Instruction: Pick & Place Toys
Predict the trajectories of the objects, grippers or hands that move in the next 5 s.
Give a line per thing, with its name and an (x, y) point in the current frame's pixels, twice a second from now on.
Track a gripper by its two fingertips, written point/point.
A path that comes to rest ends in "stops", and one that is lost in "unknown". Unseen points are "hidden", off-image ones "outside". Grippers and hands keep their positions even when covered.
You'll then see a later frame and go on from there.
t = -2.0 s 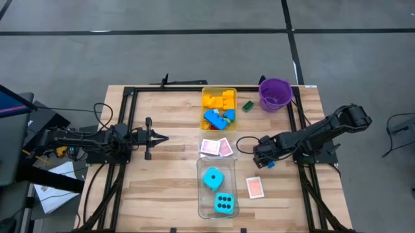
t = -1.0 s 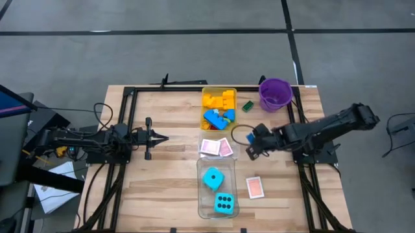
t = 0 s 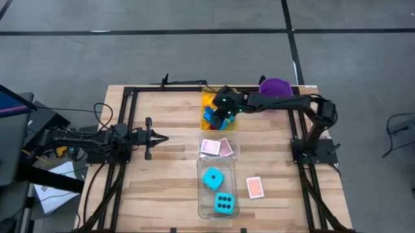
blue toy block: (219, 122) (216, 124) (212, 125) stops
robot's right gripper: (211, 117)/(214, 114) (214, 125)/(216, 121) (213, 125)/(216, 121) (211, 126)/(215, 119) (222, 122)/(228, 114) (232, 131)/(239, 124) (246, 100)/(256, 101) (228, 91)/(234, 95) (225, 85)/(229, 92) (234, 93)/(237, 101) (239, 93)/(240, 101)

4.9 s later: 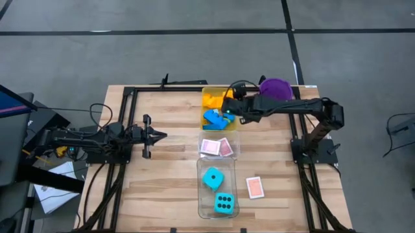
robot's right gripper: (238, 94)/(239, 102) (239, 96)/(241, 104) (241, 99)/(245, 105) (245, 103)/(250, 109) (243, 99)/(247, 106) (242, 102)/(247, 108) (242, 99)/(246, 106) (245, 101)/(249, 107) (244, 101)/(248, 107) (244, 101)/(250, 109) (243, 102)/(250, 112)

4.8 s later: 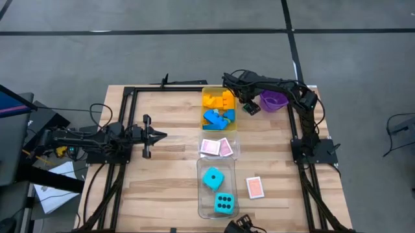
robot's right gripper: (243, 100)/(250, 110) (243, 102)/(250, 112) (244, 102)/(251, 112) (241, 103)/(248, 113) (242, 106)/(244, 110) (244, 104)/(246, 108) (228, 99)/(231, 106) (214, 102)/(218, 109) (215, 103)/(219, 112) (217, 97)/(223, 100) (208, 97)/(212, 95)

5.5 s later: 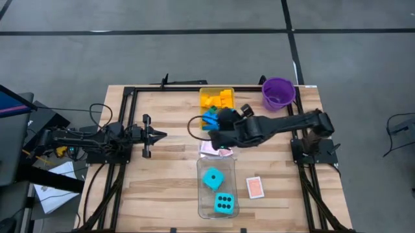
red-backed card deck: (255, 188) (255, 188) (255, 188) (255, 188) (255, 188) (255, 188) (255, 188) (255, 188) (256, 187) (258, 183) (263, 175)
robot's right gripper: (221, 115)/(224, 113) (240, 143)/(243, 141) (260, 178)/(270, 174) (251, 185)/(268, 181) (250, 189)/(267, 186) (248, 191)/(264, 188) (249, 193)/(265, 190) (249, 193)/(265, 189) (251, 192)/(263, 189) (255, 190)/(268, 187) (263, 183)/(277, 180)

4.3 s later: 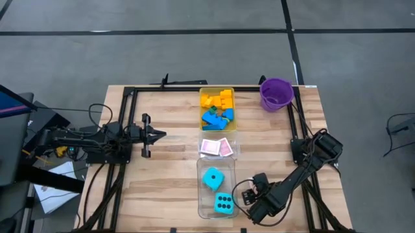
red-backed card deck: (257, 186) (261, 178) (265, 170) (252, 150) (236, 136) (226, 137) (223, 139) (225, 144) (227, 148) stops
robot's right gripper: (252, 191)/(265, 188) (261, 185)/(275, 182) (258, 176)/(272, 172) (250, 157)/(261, 148) (235, 143)/(244, 132) (227, 146)/(230, 132) (224, 147)/(225, 134) (226, 148)/(227, 135) (227, 152)/(228, 139) stops

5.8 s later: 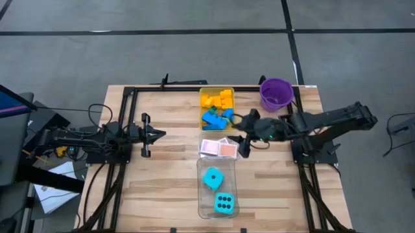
robot's right gripper: (227, 136)/(231, 126) (234, 145)/(235, 145) (247, 146)/(247, 146) (257, 146)/(257, 146) (261, 143)/(261, 143) (260, 139)/(260, 139) stops

